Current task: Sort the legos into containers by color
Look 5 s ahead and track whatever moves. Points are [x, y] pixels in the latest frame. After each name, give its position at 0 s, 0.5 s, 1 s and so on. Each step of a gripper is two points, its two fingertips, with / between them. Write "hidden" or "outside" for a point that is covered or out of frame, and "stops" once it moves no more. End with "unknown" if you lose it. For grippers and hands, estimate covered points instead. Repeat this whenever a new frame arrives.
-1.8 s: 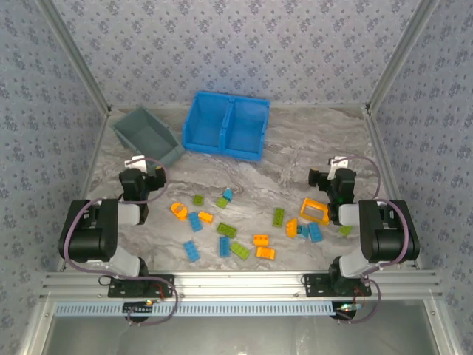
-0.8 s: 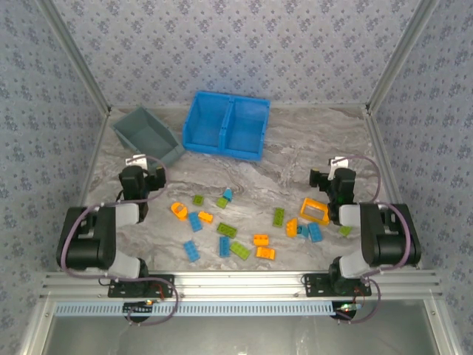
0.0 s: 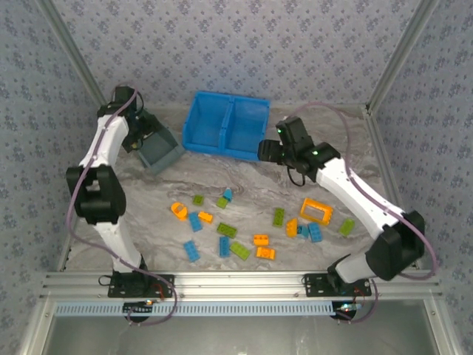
grey bin: [150, 141] [152, 141] [166, 135] [178, 135] [195, 138] [222, 144] [221, 144] [220, 145] [211, 147] stops
blue two-compartment bin: [227, 125] [227, 125] [228, 125] [240, 125] [257, 127] [284, 132] [284, 134] [282, 139] [275, 145] stops
robot's left gripper: [136, 145]/[156, 130] [145, 119]/[164, 107] [178, 121]/[198, 115] [188, 121]/[194, 120] [214, 129]/[218, 128] [228, 140]/[243, 138] [195, 141]/[211, 136] [182, 146]/[195, 141] [184, 143]/[198, 138] [170, 147]/[187, 142] [172, 230]/[191, 223]
robot's right gripper: [264, 149]/[286, 153] [254, 153]/[275, 156] [255, 159]/[275, 162] [258, 158]/[278, 161] [267, 163]/[287, 167] [282, 149]/[300, 152] [285, 134]/[296, 135] [280, 145]/[286, 144] [272, 151]/[279, 151] [276, 139]/[291, 140] [250, 208]/[270, 203]

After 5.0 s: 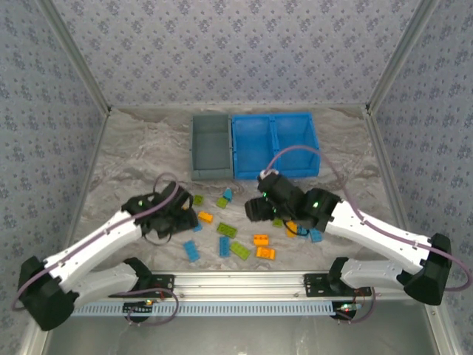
long blue brick: [191, 251] [195, 241] [199, 230] [207, 190] [212, 160] [212, 165] [212, 165] [212, 165] [212, 165] hidden hidden
orange window frame piece: hidden hidden [316, 212] [316, 212] [316, 212] [316, 212] [316, 212] [316, 212] [314, 177] [297, 128] [294, 133]
robot's left gripper: [172, 229]/[191, 222] [180, 253]/[197, 244] [189, 247]/[194, 244] [205, 175]/[211, 173] [205, 161]/[214, 159] [206, 149]/[221, 147] [254, 209]/[271, 216] [281, 222]/[298, 234] [287, 202]/[307, 215] [265, 145]/[289, 151] [278, 137]/[300, 143]
robot's right gripper: [250, 207]/[270, 202] [229, 239]/[248, 228] [234, 234]/[254, 225] [256, 195]/[280, 190] [255, 181]/[280, 178] [314, 189]/[331, 197] [323, 213]/[335, 222] [324, 215]/[330, 219] [329, 188]/[330, 188] [312, 130]/[313, 130] [306, 129]/[307, 129]

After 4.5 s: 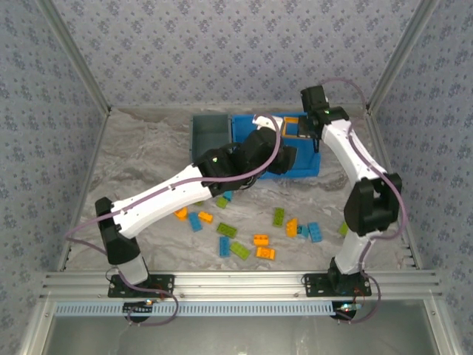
orange window frame piece: [297, 128] [294, 133] [292, 138] [289, 143] stops
robot's left gripper: [265, 144]/[289, 150] [278, 137]/[300, 143] [268, 150]/[289, 156] [221, 163]/[243, 164] [181, 203]/[201, 200] [186, 211]/[205, 207] [188, 201]/[204, 201] [195, 199]/[203, 199] [223, 170]/[231, 171] [250, 155]/[258, 155] [249, 155]/[257, 155]
robot's right gripper: [312, 130]/[313, 130] [306, 130]/[307, 129] [301, 133]/[306, 133] [300, 116]/[307, 115] [279, 166]/[294, 165] [257, 225]/[271, 221] [234, 222]/[253, 215] [236, 221]/[254, 215] [264, 195]/[285, 194] [280, 183]/[302, 186] [284, 182]/[306, 186]

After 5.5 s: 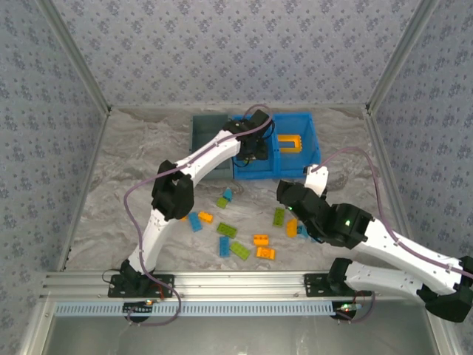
orange sloped brick: [292, 228] [292, 228] [292, 228] [292, 228] [294, 215] [298, 200] [299, 185] [295, 176] [291, 167] [288, 159] [288, 159]
robot's left gripper: [246, 156]/[261, 155] [240, 160]/[259, 160] [231, 224]/[248, 230] [242, 225]/[258, 232] [242, 224]/[258, 231] [242, 225]/[258, 232] [261, 208]/[278, 216] [276, 203]/[293, 212] [254, 196]/[272, 202] [234, 201]/[253, 206] [288, 224]/[295, 241]
robot's right gripper: [286, 182]/[308, 187] [298, 197]/[315, 201] [292, 212]/[304, 214] [287, 217]/[296, 219] [287, 221]/[294, 222] [286, 217]/[291, 218] [300, 169]/[304, 170] [291, 151]/[297, 153] [293, 137]/[305, 141] [290, 175]/[305, 176] [339, 181]/[359, 188]

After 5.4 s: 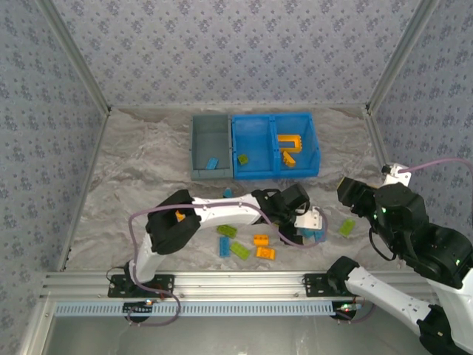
small teal-blue brick: [305, 229] [306, 229] [308, 232] hidden hidden hidden [220, 164] stops
robot's left gripper: [303, 216]/[302, 239] [312, 214]/[308, 238] [305, 230]/[303, 239] [296, 230]/[296, 237] [229, 155]/[238, 159] [212, 154]/[220, 153] [210, 159]/[225, 157] [201, 144]/[219, 141] [215, 198]/[236, 209] [215, 210]/[237, 221] [204, 192]/[230, 202]
robot's right gripper: [345, 180]/[366, 187] [342, 181]/[364, 188] [339, 181]/[362, 188] [335, 181]/[357, 187] [280, 181]/[299, 181] [221, 202]/[239, 192] [224, 198]/[243, 188] [252, 193]/[272, 191] [272, 215]/[290, 217] [274, 216]/[282, 218] [255, 171]/[263, 172]

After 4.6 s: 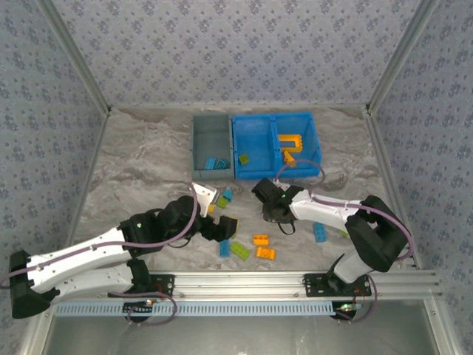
long blue brick: [319, 231] [319, 231] [319, 231] [319, 231] [319, 231] [320, 231] [316, 230] [300, 228] [274, 215] [250, 189] [226, 163]
robot's left gripper: [213, 208]/[235, 220] [204, 191]/[230, 201] [198, 188]/[225, 197] [209, 189]/[234, 195] [277, 209]/[301, 215] [299, 224]/[325, 225] [305, 231]/[327, 232] [295, 228]/[305, 229] [276, 220]/[280, 221] [235, 183]/[240, 183] [199, 152]/[204, 152]
robot's right gripper: [271, 214]/[279, 215] [255, 163]/[263, 164] [250, 160]/[264, 161] [264, 144]/[281, 145] [317, 167]/[339, 168] [330, 177]/[351, 178] [329, 181]/[350, 183] [327, 182]/[347, 184] [322, 187]/[341, 188] [293, 193]/[310, 193] [224, 199]/[241, 191]

